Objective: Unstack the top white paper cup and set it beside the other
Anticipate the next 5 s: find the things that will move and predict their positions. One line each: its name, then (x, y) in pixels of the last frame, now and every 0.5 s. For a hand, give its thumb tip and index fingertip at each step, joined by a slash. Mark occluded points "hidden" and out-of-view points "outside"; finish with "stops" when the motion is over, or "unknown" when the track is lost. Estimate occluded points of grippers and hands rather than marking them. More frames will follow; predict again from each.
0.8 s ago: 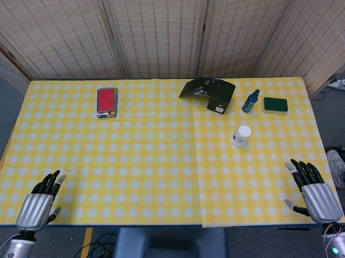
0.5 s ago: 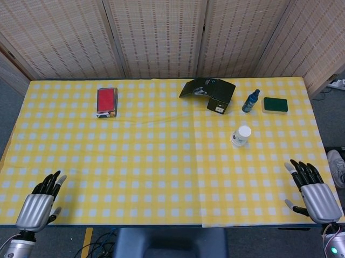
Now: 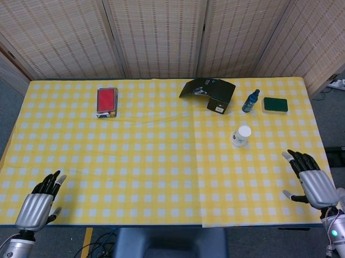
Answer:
white paper cup: (241, 135) (241, 135) (241, 135) (241, 135) (241, 135) (241, 135) (241, 135) (240, 134) (238, 129) (230, 128) (213, 131)
left robot hand: (59, 208)/(65, 176) (56, 206)/(60, 174) (54, 205)/(58, 173) (53, 204)/(56, 172) (52, 204)/(56, 172) (52, 204)/(54, 171) (52, 204)/(55, 171) (52, 204)/(56, 171) (53, 204)/(57, 172) (53, 205)/(57, 173) (50, 204)/(52, 171)
right robot hand: (284, 191)/(284, 153) (271, 160)/(269, 124) (260, 149)/(256, 119) (256, 144)/(252, 119) (252, 142)/(249, 119) (247, 141)/(244, 121) (246, 140)/(243, 123) (245, 137)/(242, 123) (244, 135)/(241, 118) (237, 135)/(233, 118) (218, 135)/(215, 121)

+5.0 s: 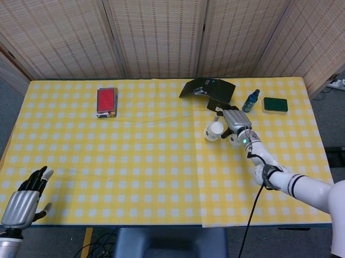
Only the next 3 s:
right robot hand: (218, 135)/(215, 121) (216, 138)/(212, 125) (216, 140)/(211, 115) (220, 147)/(213, 115) (257, 170)/(253, 137) (284, 190)/(282, 156) (285, 196)/(284, 162)

